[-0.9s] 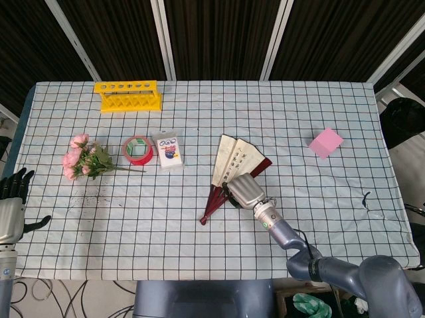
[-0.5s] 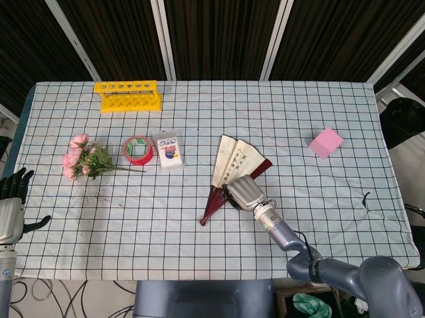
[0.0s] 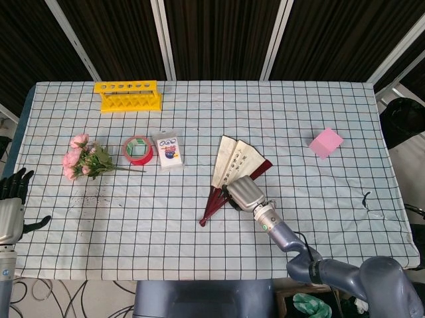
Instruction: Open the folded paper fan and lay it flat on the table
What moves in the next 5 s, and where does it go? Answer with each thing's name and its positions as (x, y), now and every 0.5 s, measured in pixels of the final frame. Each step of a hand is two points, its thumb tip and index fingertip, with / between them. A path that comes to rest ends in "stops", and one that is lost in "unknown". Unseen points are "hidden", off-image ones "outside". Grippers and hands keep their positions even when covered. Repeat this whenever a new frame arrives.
paper folding fan: (234, 171) (234, 172) (232, 174) (224, 174) (216, 168) (206, 160) (200, 155) (194, 152) (189, 152) (187, 156) (183, 154)
left robot hand: (50, 217)/(33, 172) (50, 217)/(33, 172) (51, 217)/(34, 172) (52, 217)/(35, 171) (60, 213)/(45, 167) (87, 195)/(79, 149) (116, 179)/(114, 144) (143, 171)/(141, 141) (168, 172)/(166, 144) (186, 173)/(185, 156) (183, 170)/(180, 158)
right robot hand: (228, 199)/(226, 194) (227, 199)/(225, 194) (221, 198)/(218, 194) (210, 192)/(208, 187) (203, 175)/(201, 170) (199, 158)/(198, 153) (194, 149)/(192, 143) (187, 145)/(186, 139) (183, 144)/(181, 138) (182, 146)/(181, 141) (180, 148)/(179, 142)

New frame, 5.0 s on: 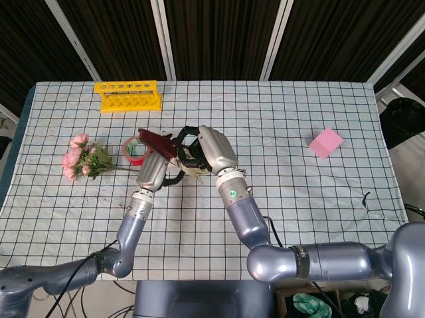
paper folding fan: (183, 154) (185, 152) (186, 148) (196, 145) (210, 138) (221, 139) (231, 143) (233, 149) (227, 158) (223, 169) (222, 171)
left robot hand: (183, 170)/(180, 158) (173, 165)/(171, 155) (153, 162)/(152, 156) (146, 160)/(145, 154) (146, 156)/(145, 151) (152, 152)/(152, 147) (159, 154)/(158, 149) (163, 158)/(162, 153) (159, 167)/(158, 162) (147, 194)/(149, 175) (120, 211)/(124, 174)
right robot hand: (180, 148)/(179, 142) (189, 146)/(187, 140) (209, 141)/(207, 136) (226, 135)/(225, 130) (245, 127)/(243, 123) (263, 131)/(261, 126) (278, 136)/(276, 131) (285, 148)/(283, 143) (290, 175)/(289, 139) (298, 187)/(298, 143) (303, 199)/(303, 154)

